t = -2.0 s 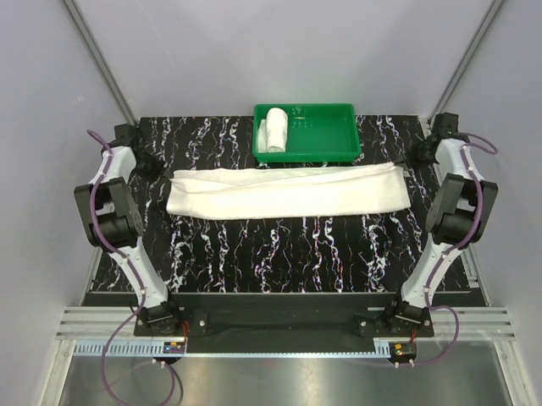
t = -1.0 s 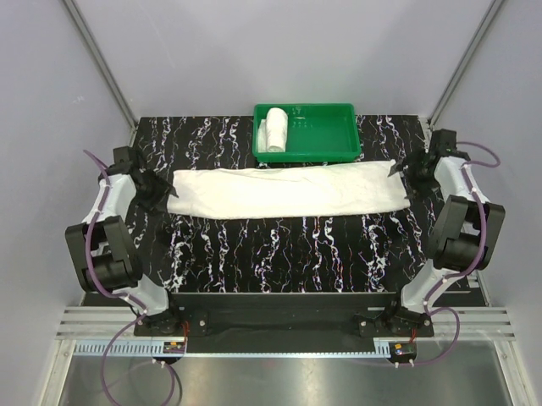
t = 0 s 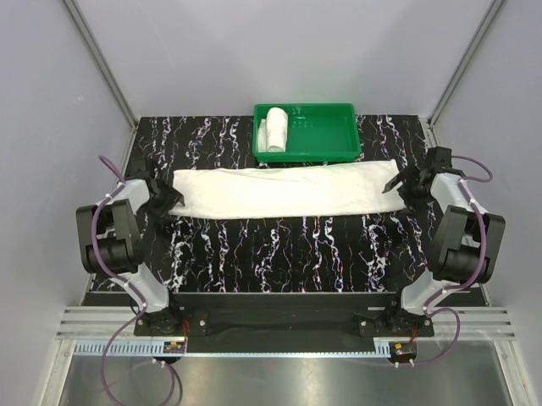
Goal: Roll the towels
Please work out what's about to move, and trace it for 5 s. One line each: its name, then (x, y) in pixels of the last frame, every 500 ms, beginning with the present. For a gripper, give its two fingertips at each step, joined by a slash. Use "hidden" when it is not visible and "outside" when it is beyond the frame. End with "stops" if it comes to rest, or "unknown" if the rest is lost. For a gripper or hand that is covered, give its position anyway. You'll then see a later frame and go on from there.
white towel: (290, 191) (282, 193) (274, 195) (274, 195) (285, 200) (280, 206) (258, 207) (246, 209) stops
robot's left gripper: (171, 218)/(182, 204) (162, 213)/(162, 213) (155, 214)/(155, 214) (158, 216)/(158, 216) (190, 227)/(190, 227) (192, 229)/(193, 228) (190, 229)/(194, 226) (183, 233)/(186, 230) (165, 220)/(179, 210) (197, 221)/(212, 215) (203, 236)/(214, 231)
robot's right gripper: (384, 192)/(401, 211) (383, 197)/(399, 216) (379, 201)/(392, 218) (382, 207)/(382, 207) (420, 204)/(420, 204) (367, 157)/(367, 157) (230, 182)/(230, 182) (196, 226)/(212, 225) (243, 220)/(269, 219) (290, 214)/(316, 218) (291, 216)/(316, 220)

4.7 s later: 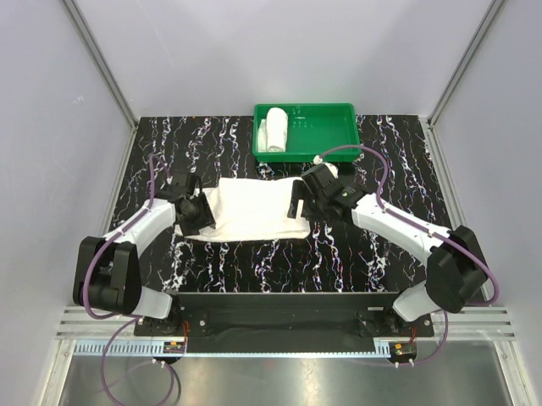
white towel: (246, 211) (246, 209) (245, 208) (239, 208) (227, 211) (225, 211) (224, 211) (222, 211) (218, 209) stops
robot's left gripper: (200, 232)/(214, 226) (209, 233)/(211, 232) (212, 198)/(212, 198) (184, 200)/(184, 200) (169, 206)/(171, 205) (150, 229)/(173, 219) (174, 189)/(191, 181) (191, 195)/(191, 195) (158, 169)/(181, 161) (161, 202)/(185, 193) (222, 208)/(247, 210)
robot's right gripper: (290, 214)/(315, 218) (292, 219)/(318, 223) (295, 223)/(320, 227) (297, 228)/(322, 232) (294, 231)/(318, 235) (279, 223)/(301, 227) (269, 216)/(290, 222) (263, 214)/(282, 220) (262, 213)/(281, 219) (266, 214)/(283, 220) (270, 215)/(286, 221)

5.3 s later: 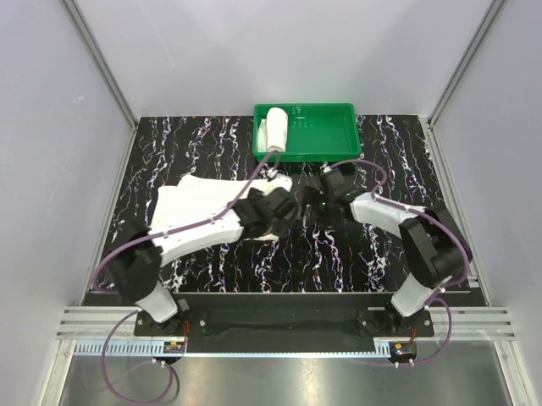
white towel: (218, 209) (218, 209) (226, 212) (248, 221) (246, 225) (242, 227) (238, 227) (231, 227) stops
robot's left gripper: (254, 215)/(278, 224) (264, 223)/(286, 233) (270, 231)/(271, 232) (297, 243)/(297, 244) (291, 246)/(291, 246) (277, 252)/(277, 252) (272, 253)/(272, 253) (265, 260)/(265, 260) (245, 253)/(255, 248) (272, 233)/(284, 236) (260, 245)/(270, 245)
robot's right gripper: (295, 220)/(319, 227) (331, 222)/(356, 232) (332, 224)/(357, 234) (348, 215)/(372, 229) (341, 212)/(363, 225) (306, 219)/(320, 225) (288, 215)/(298, 219) (277, 214)/(286, 217) stops

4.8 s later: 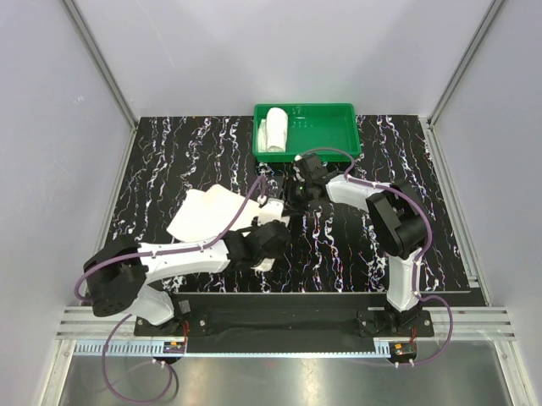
white towel: (229, 228) (229, 227) (229, 228) (229, 229) (228, 230) (230, 230) (236, 231) (247, 229) (262, 236) stops
robot's left gripper: (267, 240)/(278, 243) (262, 244)/(272, 245) (262, 246)/(272, 245) (258, 251)/(268, 249) (257, 251)/(269, 250) (265, 250)/(281, 256) (269, 256)/(285, 267) (283, 261)/(286, 263) (295, 265)/(298, 267) (293, 261)/(295, 261) (283, 257)/(284, 254)
robot's right gripper: (274, 212)/(283, 215) (277, 207)/(298, 211) (298, 220)/(318, 228) (271, 227)/(285, 235) (270, 234)/(275, 236) (278, 233)/(283, 235) (286, 235)/(291, 236) (295, 234)/(303, 236) (333, 190)/(357, 198) (330, 201)/(351, 211) (298, 233)/(314, 243)

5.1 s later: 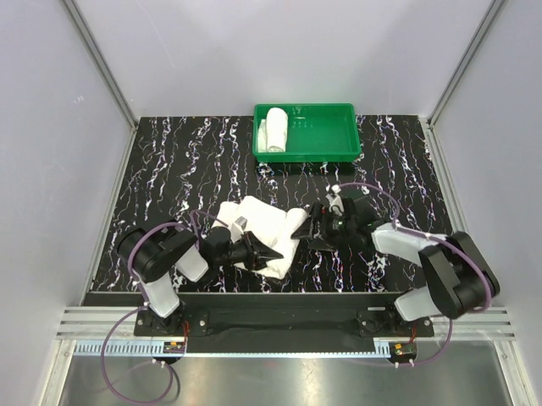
white towel: (263, 236) (259, 235) (256, 234) (257, 233) (259, 233) (259, 233) (259, 233) (261, 231) (270, 236) stops
robot's left gripper: (282, 257)/(283, 255) (279, 256)/(280, 253) (271, 255)/(277, 247) (259, 242)/(275, 243) (284, 253)/(302, 265) (288, 254)/(307, 269) (288, 254)/(296, 260) (288, 251)/(290, 252) (288, 260)/(292, 261) (285, 258)/(287, 258) (276, 256)/(277, 254)
robot's right gripper: (293, 236)/(309, 245) (281, 239)/(291, 245) (281, 239)/(287, 242) (288, 235)/(296, 237) (294, 236)/(302, 238) (295, 238)/(303, 239) (295, 237)/(303, 239) (294, 232)/(313, 235) (333, 202)/(356, 209) (319, 216)/(337, 224) (288, 239)/(303, 245)

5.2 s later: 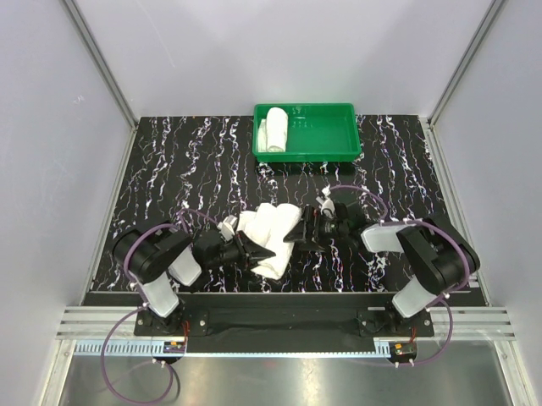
white towel: (270, 239) (268, 239) (269, 238) (271, 237) (271, 236) (272, 235) (277, 231) (291, 224) stops
robot's left gripper: (274, 255)/(275, 254) (270, 255)/(271, 253) (254, 250)/(265, 244) (263, 251)/(283, 255) (280, 253)/(303, 268) (278, 252)/(297, 265) (282, 248)/(289, 252) (287, 246)/(294, 249) (286, 244)/(292, 244) stops
robot's right gripper: (285, 239)/(299, 247) (279, 239)/(283, 241) (283, 235)/(289, 237) (290, 236)/(297, 237) (290, 237)/(298, 238) (292, 238)/(299, 239) (291, 234)/(313, 236) (326, 199)/(352, 207) (315, 217)/(337, 225) (301, 217)/(316, 227) (289, 219)/(303, 228)

